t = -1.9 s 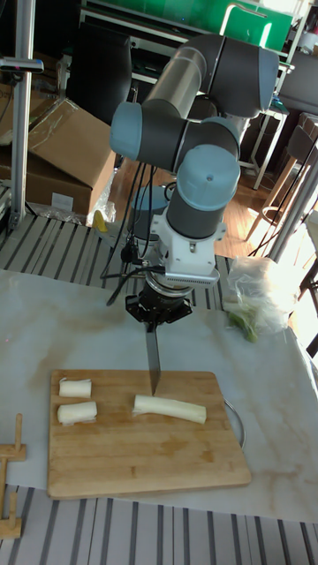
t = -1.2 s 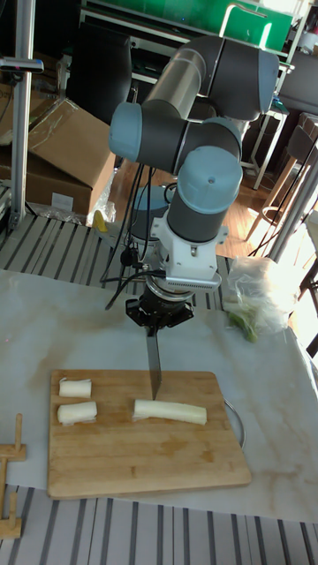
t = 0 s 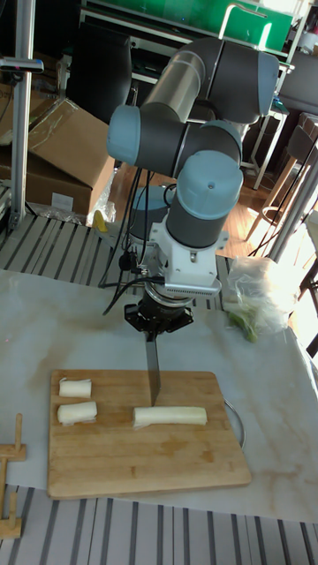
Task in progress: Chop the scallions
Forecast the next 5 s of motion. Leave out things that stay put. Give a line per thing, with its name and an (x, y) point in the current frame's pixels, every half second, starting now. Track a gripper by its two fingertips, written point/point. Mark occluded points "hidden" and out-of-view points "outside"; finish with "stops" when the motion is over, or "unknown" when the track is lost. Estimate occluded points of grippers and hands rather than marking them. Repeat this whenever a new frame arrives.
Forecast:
steel cleaver: (152, 355) (165, 351) (179, 347) (201, 358) (215, 375) (221, 393) (222, 406) (220, 416) (218, 424) (213, 425) (208, 426)
long scallion stalk: (170, 416) (170, 415) (170, 415) (170, 415) (170, 415) (170, 415) (170, 415) (170, 415) (170, 415) (165, 415) (160, 415)
black robot gripper: (149, 341)/(153, 341) (162, 337)/(166, 337) (176, 333)/(180, 333) (198, 344)/(202, 344) (211, 360)/(215, 360) (216, 377)/(220, 376) (216, 389)/(220, 389) (213, 399)/(217, 398) (211, 407)/(215, 406) (207, 408)/(211, 407) (202, 408)/(206, 408)

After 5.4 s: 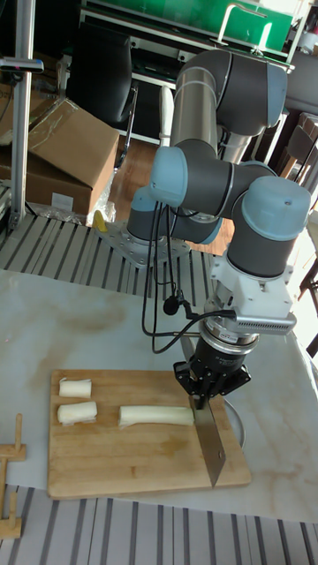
steel cleaver: (205, 427) (203, 428) (200, 428) (200, 428) (204, 423) (201, 417) (192, 410) (185, 405) (178, 409) (172, 414) (166, 417)
long scallion stalk: (157, 415) (154, 415) (152, 415) stops
black robot gripper: (198, 409)/(202, 409) (196, 410)/(200, 410) (194, 410)/(198, 410) (193, 410)/(197, 410) (198, 405)/(202, 405) (194, 398)/(198, 398) (185, 391)/(189, 391) (178, 386)/(182, 385) (172, 390)/(176, 390) (166, 394)/(170, 394) (161, 397)/(165, 397)

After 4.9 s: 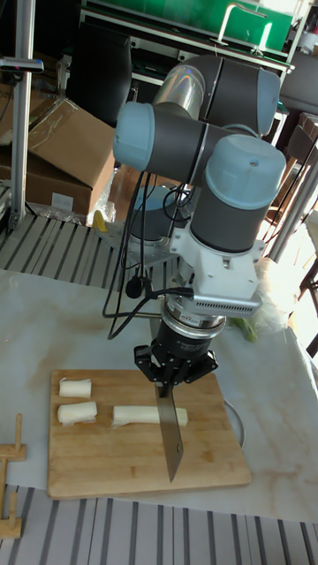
steel cleaver: (166, 417) (165, 416) (163, 415) (161, 416) (159, 418) (158, 416) (158, 416) (158, 416) (158, 417) (158, 419) (158, 420)
black robot gripper: (161, 397)/(165, 397) (159, 397)/(164, 397) (157, 396)/(162, 396) (156, 398)/(160, 398) (154, 400)/(158, 400) (153, 398)/(158, 398) (153, 398)/(158, 398) (153, 399)/(158, 399) (154, 400)/(158, 400) (154, 401)/(158, 402) (154, 402)/(158, 403)

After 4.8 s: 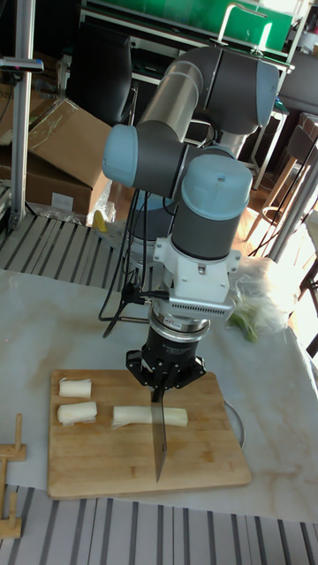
steel cleaver: (158, 420) (158, 421) (157, 421) (156, 421) (156, 421) (156, 422) (156, 424) (156, 426) (157, 430) (159, 437) (159, 440)
long scallion stalk: (150, 416) (150, 416) (150, 416) (150, 415) (150, 415) (150, 415) (150, 415) (150, 415) (150, 418) (151, 426) (151, 429)
black robot gripper: (154, 402)/(158, 403) (154, 403)/(158, 403) (153, 403)/(158, 403) (152, 403)/(157, 404) (152, 404)/(156, 404) (152, 404)/(156, 405) (152, 406)/(156, 406) (152, 408)/(156, 409) (152, 412)/(157, 412) (154, 419)/(158, 419) (153, 421)/(158, 422)

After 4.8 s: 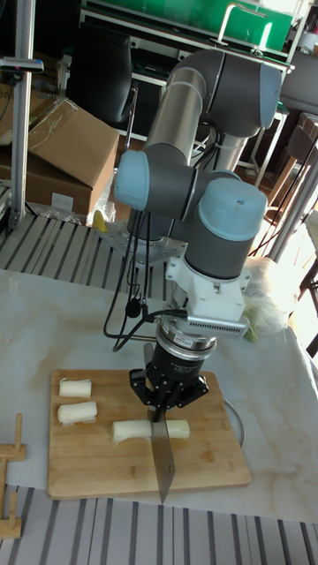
steel cleaver: (160, 440) (158, 439) (156, 439) (155, 436) (153, 433) (152, 429) (151, 430) (151, 430) (150, 430) (150, 430) (151, 433)
long scallion stalk: (151, 429) (150, 428) (148, 427) (147, 424) (147, 421) (146, 418) (146, 418) (145, 417) (144, 417) (143, 417) (144, 420)
black robot gripper: (154, 421)/(158, 422) (152, 421)/(157, 422) (150, 421)/(155, 421) (149, 418)/(154, 418) (148, 415)/(153, 415) (147, 412)/(152, 412) (147, 412)/(151, 412) (146, 412)/(151, 413) (146, 412)/(150, 413) (145, 413)/(150, 413) (147, 415)/(151, 415)

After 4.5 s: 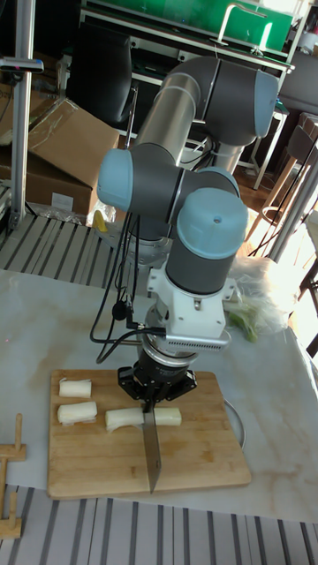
steel cleaver: (150, 430) (151, 433) (153, 435) (154, 438) (155, 438) (157, 439) (157, 441) (157, 443) (154, 436) (150, 426) (149, 425)
long scallion stalk: (143, 417) (144, 420) (146, 423) (147, 426) (147, 428) (148, 430) (148, 431) (149, 432) (146, 424) (142, 415) (142, 413)
black robot gripper: (145, 413)/(150, 413) (147, 415)/(151, 415) (148, 417)/(152, 417) (149, 419)/(154, 419) (150, 419)/(155, 420) (152, 420)/(156, 420) (152, 423)/(156, 423) (152, 426)/(156, 426) (149, 419)/(153, 419) (146, 409)/(150, 409) (145, 407)/(150, 408)

